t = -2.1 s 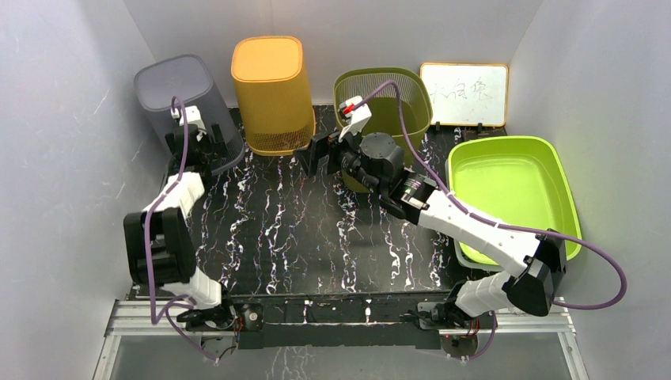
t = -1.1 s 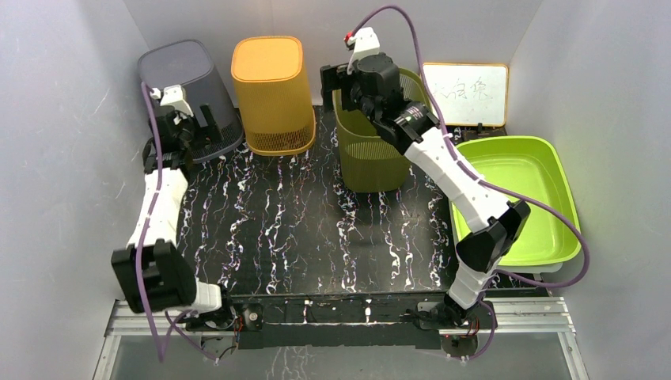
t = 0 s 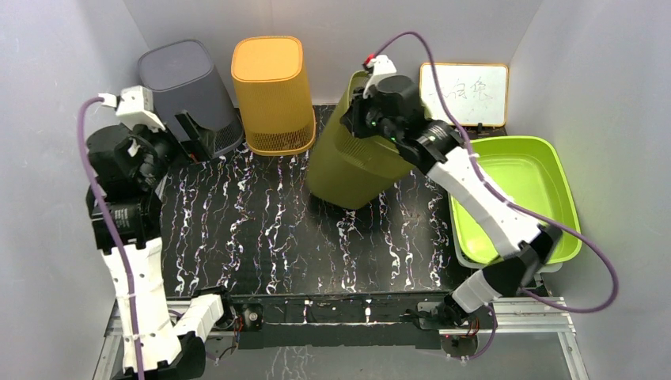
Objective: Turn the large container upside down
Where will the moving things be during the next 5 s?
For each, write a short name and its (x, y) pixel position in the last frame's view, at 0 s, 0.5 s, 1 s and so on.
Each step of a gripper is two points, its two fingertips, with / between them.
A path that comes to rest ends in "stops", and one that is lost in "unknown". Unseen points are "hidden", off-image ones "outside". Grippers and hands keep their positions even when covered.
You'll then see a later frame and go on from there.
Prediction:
olive green bin: (365, 143) (292, 171) (242, 187) (207, 195) (209, 182) (240, 167) (261, 169) (271, 176) (272, 180) (273, 180) (291, 172)
robot's left gripper: (177, 137)/(214, 131) (181, 130)/(216, 123) (181, 129)/(216, 123) (179, 125)/(215, 119) (179, 123)/(215, 117) (183, 128)/(218, 122) (192, 145)/(225, 138) (191, 151)/(225, 143) (195, 169)/(227, 159) (207, 173)/(235, 162) (228, 176)/(246, 162)
robot's right gripper: (341, 119)/(343, 119) (310, 144)/(312, 144) (258, 176)/(259, 176) (246, 167)/(246, 168) (261, 169)/(260, 171) (303, 168)/(303, 170) (321, 179)/(321, 182) (327, 188)/(328, 192) (331, 180)/(337, 184) (341, 167)/(366, 174) (362, 161)/(391, 166)

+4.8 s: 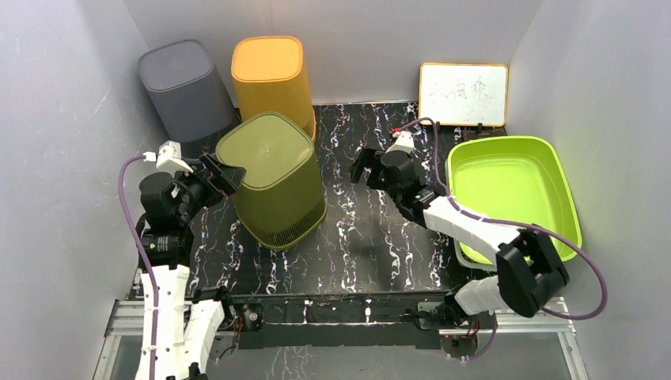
olive green bin: (273, 180) (312, 163) (343, 142) (343, 140) (343, 140) (344, 136) (353, 110) (359, 94) stops
robot's left gripper: (219, 181)/(242, 168) (255, 160)/(275, 148) (299, 122)/(324, 114) (284, 125)/(313, 125) (249, 150)/(282, 154) (243, 172)/(276, 177) (246, 179)/(278, 184) (250, 182)/(282, 186) (252, 187)/(283, 191) (255, 197)/(285, 199) (261, 196)/(290, 199)
robot's right gripper: (351, 167)/(380, 172) (368, 162)/(400, 164) (374, 167)/(406, 167) (359, 187)/(389, 186) (309, 202)/(339, 200) (305, 175)/(335, 181) (327, 144)/(356, 153) (335, 124)/(363, 131) (348, 144)/(377, 147) (404, 143)/(439, 151) (445, 175)/(466, 180)

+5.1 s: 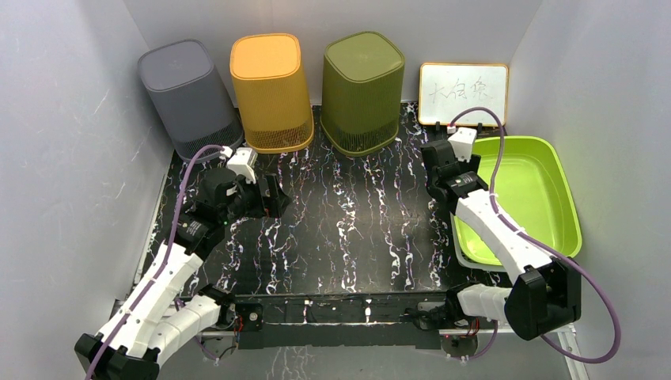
lime green tub: (513, 200) (513, 201) (511, 201) (505, 214) (501, 210) (468, 157) (437, 132) (399, 131) (318, 172) (278, 186) (303, 177)
white perforated basket: (507, 213) (507, 213) (506, 214) (495, 224) (493, 224) stops
robot's left gripper: (261, 196)/(290, 199) (260, 198)/(289, 200) (256, 199)/(285, 202) (252, 201)/(281, 203) (251, 203)/(281, 204) (249, 200)/(279, 202) (241, 177)/(273, 180) (222, 157)/(257, 161) (214, 143)/(250, 146) (203, 137)/(240, 140) (199, 142)/(237, 144)
robot's right gripper: (445, 176)/(466, 180) (445, 179)/(461, 183) (450, 179)/(455, 180) (452, 179)/(454, 179) (452, 173)/(455, 173) (463, 120)/(465, 121) (445, 97)/(447, 98) (407, 96)/(409, 96) (316, 142)/(317, 142) (264, 157)/(265, 157) (306, 144)/(306, 144)

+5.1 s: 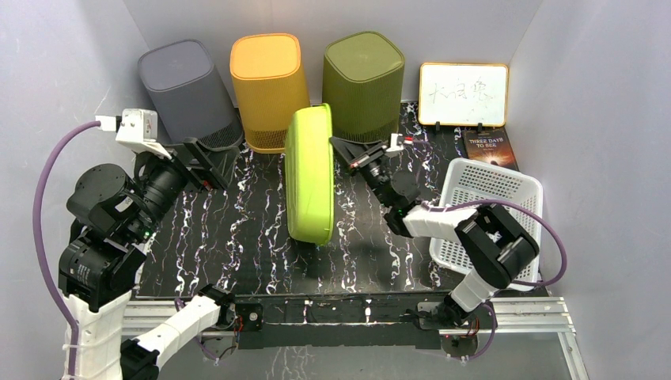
lime green tub: (310, 174) (307, 194) (299, 207) (272, 212) (234, 223) stops
white perforated basket: (488, 224) (488, 224) (488, 224) (488, 224) (488, 224) (488, 224) (488, 224) (491, 225) (491, 225) (490, 226) (474, 221)
robot's left gripper: (199, 144)/(238, 146) (208, 149)/(245, 151) (212, 155)/(248, 156) (213, 156)/(249, 157) (211, 157)/(248, 158) (215, 159)/(252, 161) (236, 166)/(270, 168) (239, 169)/(272, 171) (239, 175)/(271, 177) (237, 180)/(269, 182) (234, 184)/(267, 186)
robot's right gripper: (330, 139)/(330, 140) (355, 168)/(356, 169) (350, 186)/(351, 187) (318, 192)/(319, 193) (282, 193)/(284, 194) (303, 180)/(323, 183) (406, 187)/(430, 194) (422, 185)/(446, 194) (432, 197)/(454, 206) (437, 204)/(449, 209) (440, 209)/(444, 210)

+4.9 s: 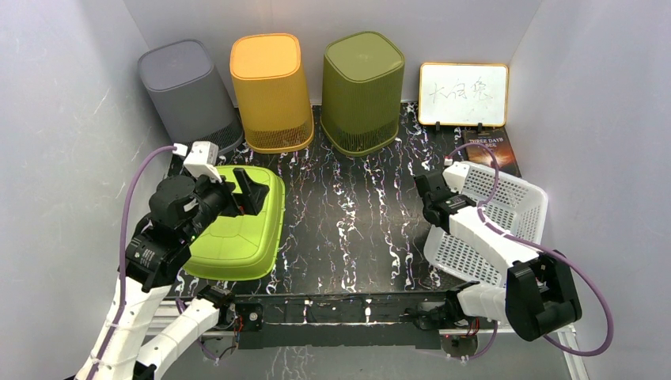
white perforated basket: (485, 228) (402, 175) (338, 185) (320, 198) (331, 205) (326, 196) (331, 194) (331, 197) (333, 203) stops
robot's left gripper: (235, 184)/(268, 186) (232, 182)/(265, 183) (222, 172)/(256, 173) (222, 174)/(257, 174) (225, 180)/(260, 180) (227, 184)/(262, 184) (229, 185)/(263, 185) (230, 185)/(264, 185) (231, 187)/(264, 187) stops
robot's right gripper: (441, 209)/(445, 210) (397, 151)/(400, 153) (335, 160)/(336, 161) (330, 177)/(331, 179) (360, 186)/(360, 188) (355, 180)/(356, 182) (365, 183)/(367, 189) (369, 196)/(375, 204) (379, 197)/(388, 204) (382, 163)/(411, 172) (329, 168)/(362, 157)

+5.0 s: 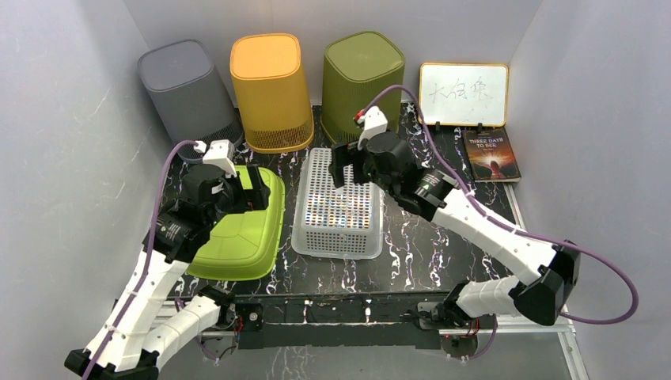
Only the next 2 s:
robot's right gripper: (330, 166)/(363, 155) (332, 180)/(364, 167) (339, 187)/(371, 173) stops

